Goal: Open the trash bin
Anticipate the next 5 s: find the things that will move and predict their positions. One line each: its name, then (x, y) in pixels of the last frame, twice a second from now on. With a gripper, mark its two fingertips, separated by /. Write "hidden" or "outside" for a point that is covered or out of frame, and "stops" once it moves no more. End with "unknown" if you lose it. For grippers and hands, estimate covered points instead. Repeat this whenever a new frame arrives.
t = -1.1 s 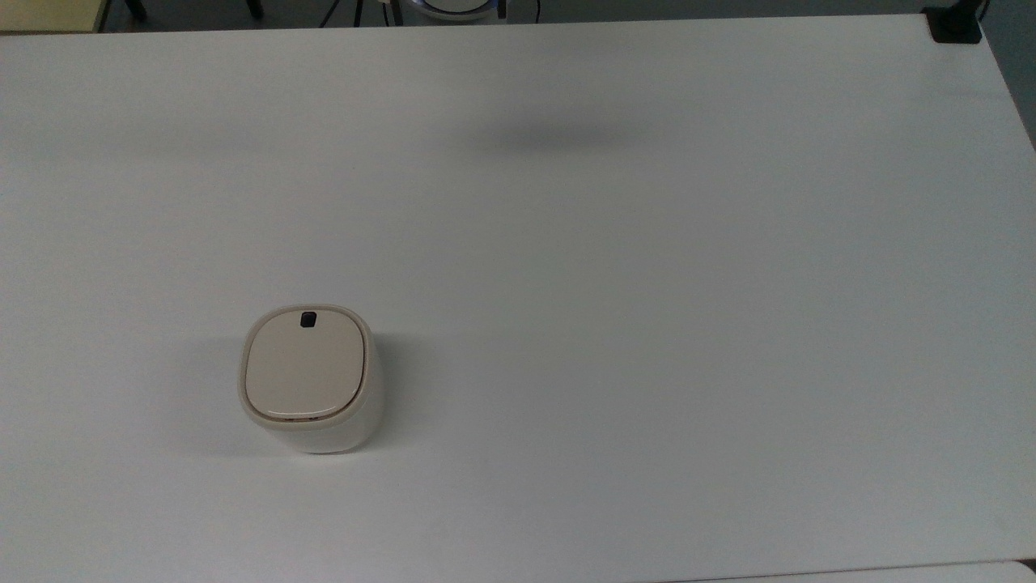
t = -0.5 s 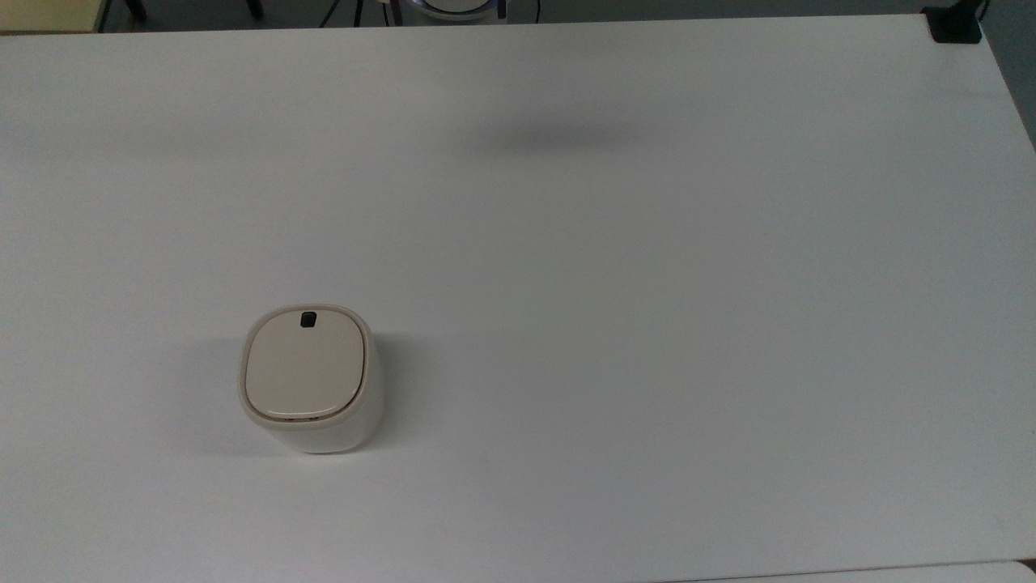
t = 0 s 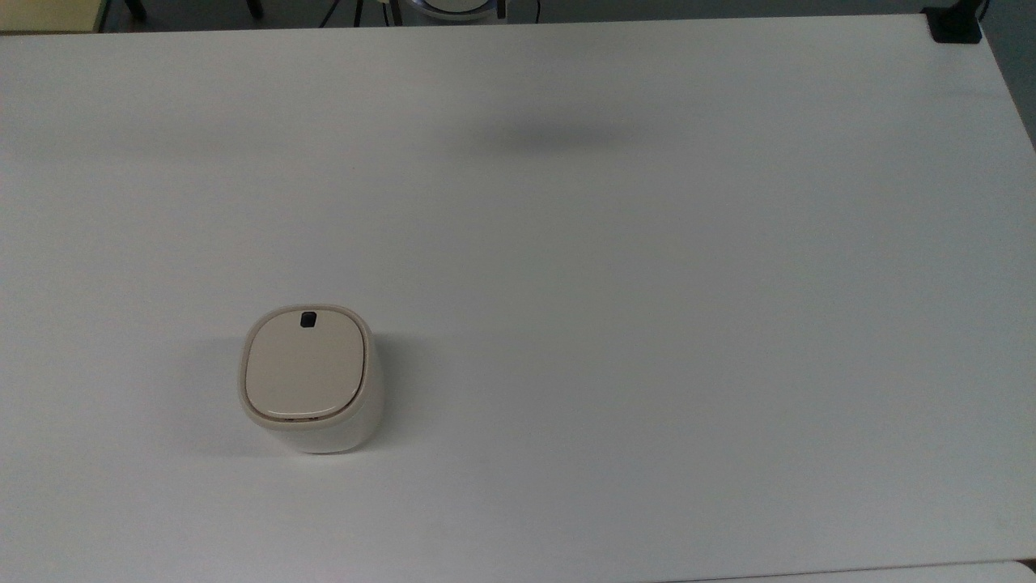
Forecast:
cream trash bin lid: (304, 363) (304, 363) (304, 363) (304, 363) (304, 363) (305, 363) (306, 362) (295, 373) (287, 385) stops
gripper: (401, 23)/(493, 16) (384, 27)/(474, 14) (383, 51)/(426, 46) (312, 158)/(313, 158) (272, 302)/(273, 302) (285, 329)/(285, 329) (298, 328)/(299, 328) (280, 264)/(281, 265) (325, 85)/(376, 93) outside/(427, 5) (329, 27)/(420, 34)

